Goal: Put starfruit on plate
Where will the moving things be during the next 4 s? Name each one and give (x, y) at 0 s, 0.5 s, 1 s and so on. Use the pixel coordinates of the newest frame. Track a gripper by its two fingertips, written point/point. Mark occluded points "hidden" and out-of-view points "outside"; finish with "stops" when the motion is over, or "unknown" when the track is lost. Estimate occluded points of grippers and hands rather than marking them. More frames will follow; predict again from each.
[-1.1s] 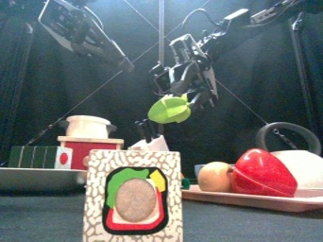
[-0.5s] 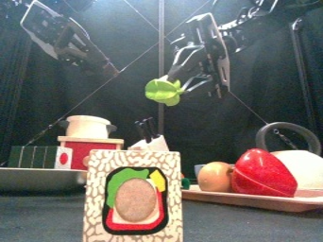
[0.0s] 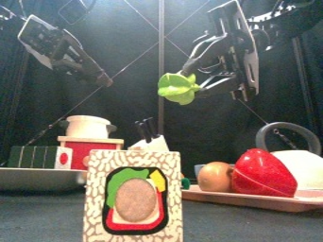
green starfruit: (178, 88) (179, 93) (181, 98) (189, 115) (201, 138) (207, 155) (207, 161) (208, 168) (207, 176)
white kettle with gray handle: (292, 163) (292, 163) (292, 163) (292, 163) (292, 163) (298, 163) stops
robot's left gripper: (112, 78)/(99, 67) (111, 80)/(98, 68) (109, 81)/(97, 70) (109, 82)/(96, 71) (109, 83)/(96, 72) (109, 85)/(96, 74) stops
robot's right gripper: (186, 67)/(196, 94) (186, 68)/(200, 95) (185, 82)/(199, 105) (183, 80)/(197, 103) (203, 121)/(217, 139) (211, 143)/(226, 159) (210, 143)/(224, 157) (208, 143)/(225, 159) (206, 140)/(222, 156)

